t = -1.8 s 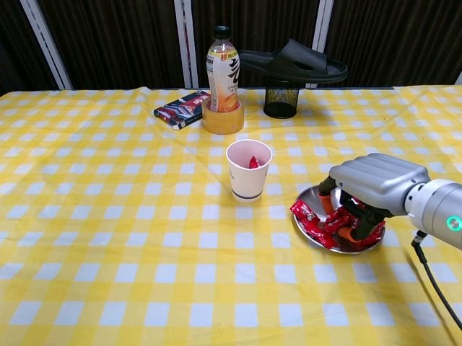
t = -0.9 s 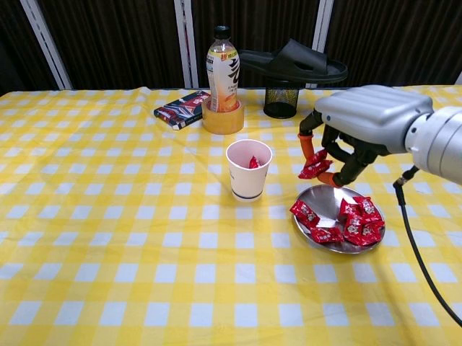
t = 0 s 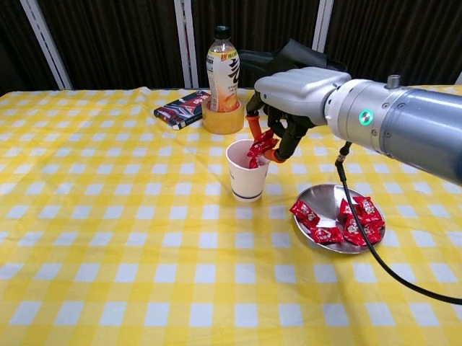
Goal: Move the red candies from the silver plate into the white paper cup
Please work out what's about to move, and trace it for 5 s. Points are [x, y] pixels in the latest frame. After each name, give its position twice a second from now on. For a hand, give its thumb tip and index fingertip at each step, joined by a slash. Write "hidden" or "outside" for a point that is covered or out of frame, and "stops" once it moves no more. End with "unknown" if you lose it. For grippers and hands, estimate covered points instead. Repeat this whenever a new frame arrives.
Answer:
red candy: [263, 148] [250, 153] [246, 153] [240, 160] stops
red candy: [263, 138] [251, 143] [247, 143] hidden hidden hidden hidden hidden hidden hidden hidden
red candy: [352, 211] [352, 211] [352, 211] [352, 211] [352, 211] [352, 211] [352, 211] [352, 211] [352, 212] [355, 217] [360, 221]
red candy: [353, 229] [353, 229] [353, 229] [353, 229] [353, 229] [353, 229] [353, 229] [353, 229] [353, 230] [350, 234] [346, 237]
robot hand: [265, 154]/[258, 139] [251, 160]/[245, 145] [247, 160]/[241, 145] [251, 152]/[241, 139] [279, 162]/[253, 129] [344, 195]/[312, 149] [368, 218]/[340, 180] [363, 229]/[336, 191] [362, 236]/[335, 198] [364, 239]/[346, 211] [359, 244]/[339, 217]

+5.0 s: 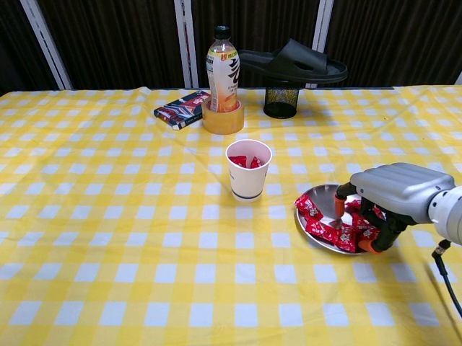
silver plate: [341, 219] [341, 219] [341, 219] [345, 220] [351, 226] stops
red candy: [360, 221] [362, 223] [362, 220] [367, 220] [374, 224] [370, 218] [354, 187] [313, 133] [272, 136] [255, 147] [252, 157]
red candy: [370, 234] [370, 236] [369, 236] [373, 235] [379, 239] stops
red candy: [309, 208] [309, 208] [309, 208] [312, 208] [319, 210] stops
robot hand: [359, 244]/[339, 217] [358, 236]/[347, 222] [357, 231]/[345, 214] [365, 228]/[352, 212] [368, 231]/[362, 223] [364, 224]/[359, 219] [348, 191]/[343, 187] [308, 138]/[303, 135] [267, 141]/[264, 138] [250, 151]/[246, 147] [249, 152]/[239, 142]

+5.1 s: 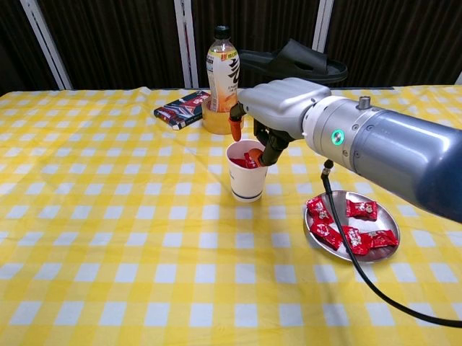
red candy: [354, 240] [354, 240] [354, 240] [354, 240] [353, 240] [352, 239] [353, 239] [353, 234] [345, 214] [306, 150] [265, 148]
robot hand: [250, 152]/[238, 141] [283, 163]/[265, 145] [340, 214]/[314, 180] [359, 235]/[333, 198] [358, 245]/[336, 213] [358, 252]/[338, 223] [357, 253]/[343, 226] [357, 244]/[348, 222] [347, 222]/[338, 202] [308, 159]/[300, 139] [267, 156]/[261, 137]

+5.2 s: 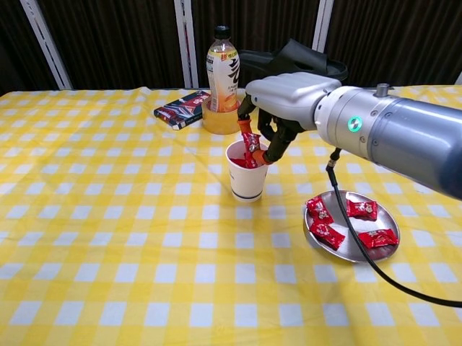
red candy: [252, 147] [243, 158] [240, 162] stops
red candy: [378, 239] [378, 239] [378, 239] [378, 239] [378, 239] [378, 239] [377, 239] [377, 239] [380, 240] [381, 241] [374, 228]
red candy: [319, 210] [319, 210] [319, 210] [319, 210] [319, 210] [319, 210] [319, 210] [319, 210] [320, 209] [324, 210] [329, 215]
robot hand: [253, 154]/[248, 136] [254, 159]/[242, 140] [259, 153]/[239, 124] [295, 179]/[266, 144] [340, 208]/[309, 172] [364, 231]/[342, 206] [373, 238]/[358, 217] [377, 242]/[363, 221] [379, 247]/[368, 228] [378, 248]/[373, 233] [369, 233]/[366, 220]

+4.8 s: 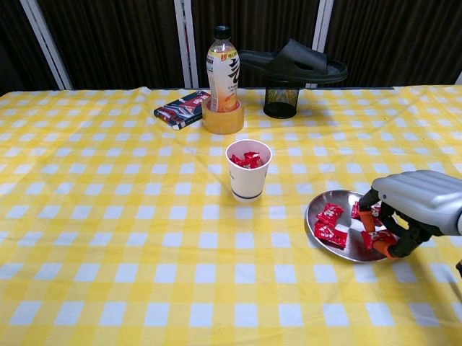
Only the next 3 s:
red candy: [379, 239] [365, 205] [321, 148] [273, 136] [257, 148] stops
robot hand: [374, 244]/[370, 231] [360, 211]/[357, 197] [316, 153]/[314, 141] [269, 140]/[267, 129] [254, 152]/[251, 141] [251, 153]/[243, 140] [262, 154]/[247, 132]

